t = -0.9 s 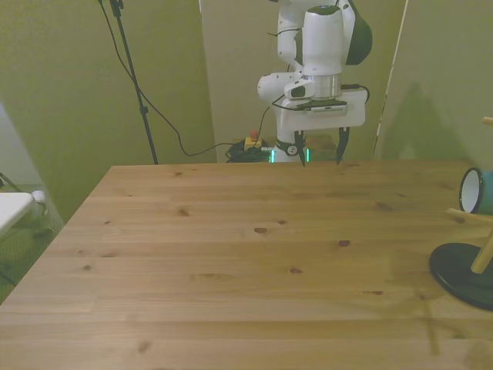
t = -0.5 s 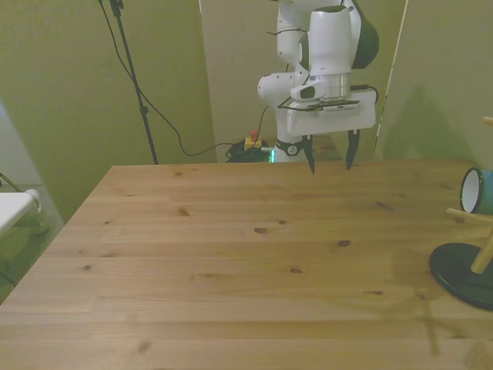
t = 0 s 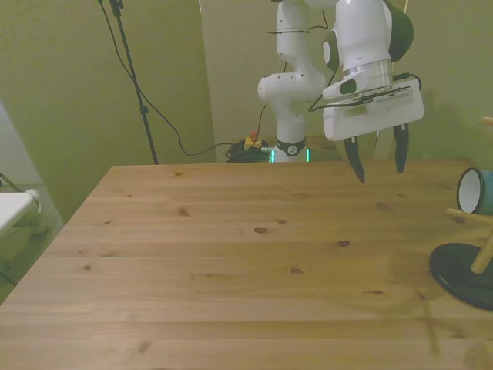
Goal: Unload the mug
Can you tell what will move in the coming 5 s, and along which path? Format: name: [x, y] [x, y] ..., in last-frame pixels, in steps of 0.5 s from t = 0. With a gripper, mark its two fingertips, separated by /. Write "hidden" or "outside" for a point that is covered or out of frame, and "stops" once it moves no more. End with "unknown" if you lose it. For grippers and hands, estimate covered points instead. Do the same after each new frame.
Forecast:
blue enamel mug: [479, 191] [480, 191] [481, 191] [481, 191] [479, 192] [480, 192] [480, 192] [479, 191] [478, 189] [475, 180] [476, 169]
gripper: [366, 178]/[401, 168] [402, 182]/[434, 166] [423, 185]/[450, 165] [453, 190]/[473, 167] [472, 201]/[486, 176] [479, 197]/[491, 174] [483, 190]/[489, 178] [486, 182]/[487, 180] [487, 179]/[487, 179] [488, 166]/[488, 166] [491, 159]/[491, 159]

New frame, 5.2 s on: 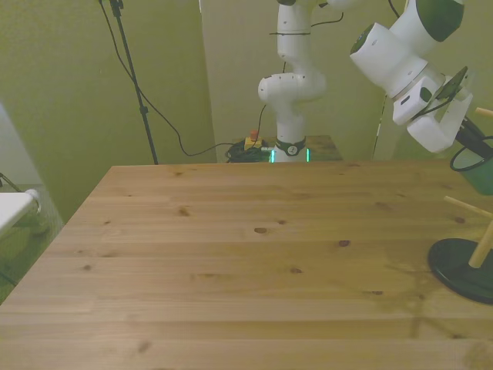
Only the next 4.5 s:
blue enamel mug: [477, 165] [485, 158] [486, 155] [430, 154] [375, 154] [280, 168] [250, 203] [247, 224] [252, 228] [253, 228]
gripper: [489, 155]/[489, 155] outside outside [467, 158]/[467, 158] [400, 145]/[400, 145] [285, 161]/[285, 161] [268, 208]/[268, 208] [267, 225]/[267, 225] [273, 230]/[273, 230] [262, 227]/[276, 227]

